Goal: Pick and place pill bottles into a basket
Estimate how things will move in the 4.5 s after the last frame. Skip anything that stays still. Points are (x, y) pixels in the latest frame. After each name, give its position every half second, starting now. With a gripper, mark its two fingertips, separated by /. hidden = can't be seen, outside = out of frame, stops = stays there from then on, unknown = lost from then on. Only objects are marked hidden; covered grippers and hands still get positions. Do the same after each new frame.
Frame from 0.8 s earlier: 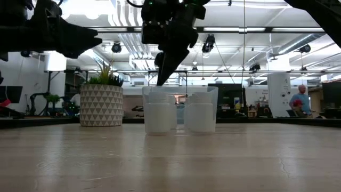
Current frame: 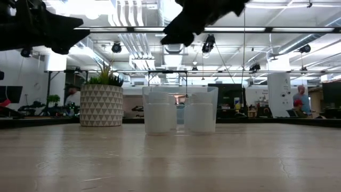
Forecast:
robot's left gripper: (89, 34)/(84, 25) (90, 36)/(84, 27) (92, 42)/(87, 34) (94, 48)/(89, 42) (96, 53)/(90, 47) (96, 55)/(91, 50) (95, 67)/(89, 62) (91, 60)/(77, 53) stops
robot's right gripper: (163, 33)/(160, 44) (204, 9)/(199, 20) (224, 9)/(217, 22) outside/(245, 6) outside/(269, 7) (279, 40)/(265, 48) (278, 45)/(264, 51) stops

